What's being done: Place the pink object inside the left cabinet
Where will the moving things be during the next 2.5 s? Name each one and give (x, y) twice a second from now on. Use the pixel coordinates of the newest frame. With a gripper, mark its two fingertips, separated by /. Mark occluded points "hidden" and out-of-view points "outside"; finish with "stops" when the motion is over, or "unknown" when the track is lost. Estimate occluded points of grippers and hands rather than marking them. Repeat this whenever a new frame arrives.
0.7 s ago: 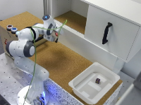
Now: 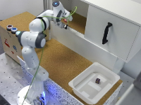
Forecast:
pinkish-red cube: (65, 20) (68, 20) (68, 21) (69, 22) stops
gripper: (67, 19)/(64, 18) (70, 18)/(67, 17) (69, 20)/(66, 20) (69, 20)/(67, 19) (66, 22)/(61, 19) (55, 29)/(49, 25)

